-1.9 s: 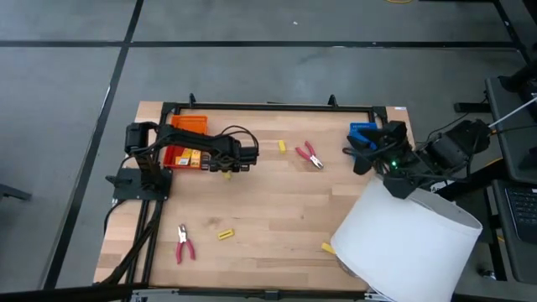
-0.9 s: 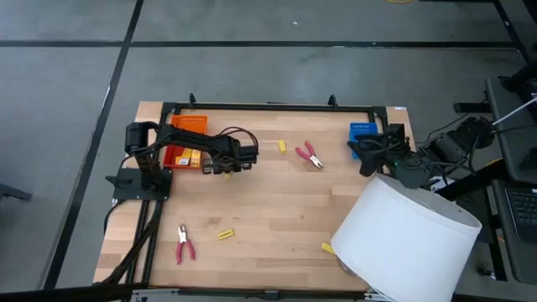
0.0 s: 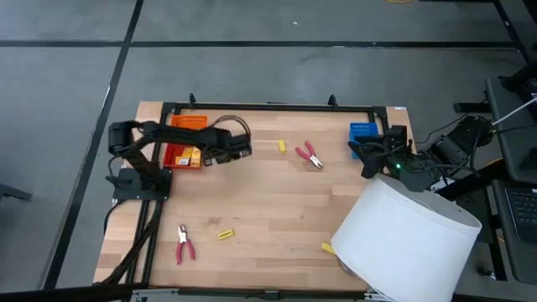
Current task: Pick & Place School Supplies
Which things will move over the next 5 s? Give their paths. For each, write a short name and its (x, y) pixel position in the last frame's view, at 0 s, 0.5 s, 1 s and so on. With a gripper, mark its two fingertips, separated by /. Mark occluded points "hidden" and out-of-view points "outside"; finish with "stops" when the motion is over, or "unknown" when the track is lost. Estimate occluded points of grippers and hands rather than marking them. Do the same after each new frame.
robot's left gripper: (229, 156)/(233, 155) (204, 125)/(207, 124) (191, 120)/(196, 120) (195, 121)/(202, 122) (231, 128)/(238, 128) (258, 145)/(265, 146) (239, 126)/(247, 128) (240, 130)/(247, 135) (227, 135)/(234, 142) (222, 134)/(229, 141) (220, 135)/(226, 142)
robot's right gripper: (349, 143)/(355, 138) (348, 143)/(354, 138) (344, 144)/(350, 140) (345, 142)/(351, 138) (345, 141)/(351, 137) (342, 147)/(348, 142) (327, 144)/(334, 140) (304, 138)/(310, 135) (284, 144)/(290, 141) (277, 143)/(283, 141) (277, 146)/(288, 142)

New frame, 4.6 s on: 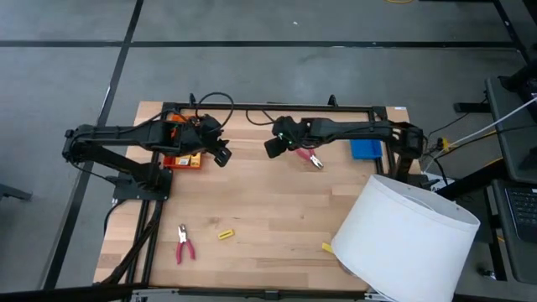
robot's left gripper: (221, 134)/(228, 141) (219, 136)/(226, 142) (220, 137)/(226, 143) (220, 139)/(226, 145) (219, 138)/(225, 144) (217, 138)/(223, 144) (217, 139)/(222, 146) (242, 137)/(242, 149) (250, 140)/(248, 149) (252, 145)/(251, 146) (253, 140)/(252, 141)
robot's right gripper: (276, 144)/(283, 142) (277, 146)/(289, 143) (276, 147)/(285, 145) (278, 149)/(287, 147) (281, 147)/(289, 145) (280, 153)/(281, 153) (263, 149)/(264, 149) (252, 147)/(253, 146) (250, 148)/(250, 147) (250, 147)/(250, 146) (248, 146)/(250, 141)

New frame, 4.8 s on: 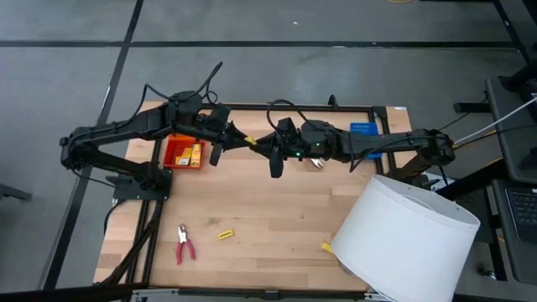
yellow eraser: (250, 140) (253, 136) hidden hidden hidden hidden hidden (193, 138) stops
robot's left gripper: (252, 141)/(252, 143) (251, 133)/(251, 134) (198, 120)/(199, 121) (192, 127)/(194, 127) (192, 126)/(193, 126) (189, 127)/(196, 127) (211, 140)/(216, 143) (209, 186)/(210, 192) (216, 210)/(218, 222) (222, 223)/(223, 234) (225, 228)/(228, 238)
robot's right gripper: (249, 147)/(250, 145) (246, 149)/(252, 138) (253, 154)/(261, 146) (253, 155)/(260, 146) (253, 156)/(261, 147) (253, 156)/(261, 147) (253, 156)/(261, 146) (254, 153)/(261, 143) (272, 141)/(279, 129) (279, 138)/(284, 125) (285, 140)/(290, 128)

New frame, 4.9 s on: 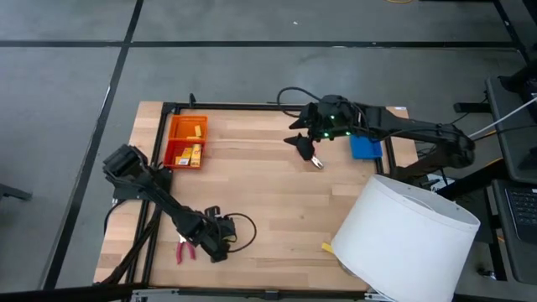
yellow eraser with printed label: (226, 234) hidden hidden hidden hidden (193, 128) (193, 130) hidden hidden hidden hidden
robot's left gripper: (226, 229)/(228, 239) (233, 221)/(234, 223) (236, 156)/(239, 157) (198, 124)/(201, 124) (188, 123)/(190, 123) (191, 125)/(194, 125) (190, 125)/(196, 126) (203, 125)/(210, 128) (213, 121)/(219, 126) (216, 130)/(220, 135) (218, 135)/(222, 140)
robot's right gripper: (284, 140)/(289, 128) (286, 144)/(291, 131) (283, 154)/(287, 140) (283, 155)/(288, 140) (283, 154)/(288, 139) (283, 152)/(289, 138) (283, 150)/(289, 137) (287, 151)/(294, 138) (283, 171)/(288, 162) (298, 174)/(305, 167) (315, 209)/(321, 199)

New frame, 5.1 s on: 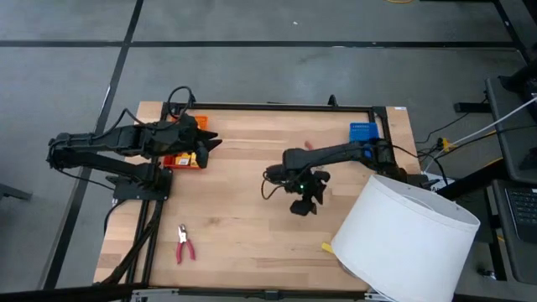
robot's left gripper: (218, 135)/(222, 141) (220, 135)/(224, 141) (223, 140)/(226, 147) (223, 143)/(226, 149) (223, 142)/(226, 149) (224, 142)/(226, 148) (223, 144)/(225, 150) (224, 143)/(225, 149) (224, 142)/(224, 149) (216, 137)/(216, 144) (209, 132)/(209, 138)
robot's right gripper: (316, 214)/(321, 204) (320, 235)/(325, 225) (326, 233)/(331, 225) (335, 221)/(340, 214) (342, 213)/(346, 206) (326, 231)/(328, 222) (324, 248)/(325, 237) (326, 252)/(329, 241) (323, 252)/(326, 241) (324, 256)/(328, 245) (326, 254)/(329, 247)

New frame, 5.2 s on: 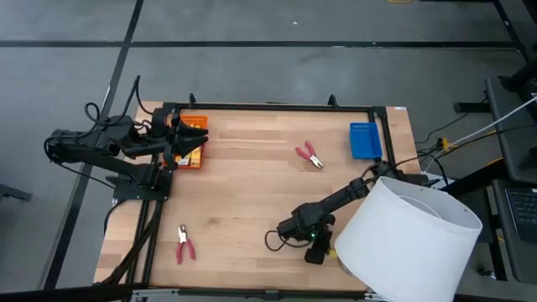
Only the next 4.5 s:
yellow eraser: (331, 253) (327, 245) (326, 239) (327, 238) (327, 238) (327, 238) (327, 239) (327, 238) (321, 228) hidden
robot's left gripper: (208, 132)/(208, 138) (208, 132)/(208, 138) (207, 132)/(206, 138) (206, 132)/(206, 138) (205, 133)/(204, 140) (201, 134)/(200, 141) (198, 132)/(196, 139) stops
robot's right gripper: (327, 251)/(328, 249) (324, 243)/(324, 243) (310, 233)/(310, 233) (310, 228)/(313, 221) (314, 234)/(321, 222) (322, 239)/(328, 228) (323, 243)/(329, 232) (324, 239)/(327, 235) (311, 218)/(314, 215) (272, 174)/(275, 171)

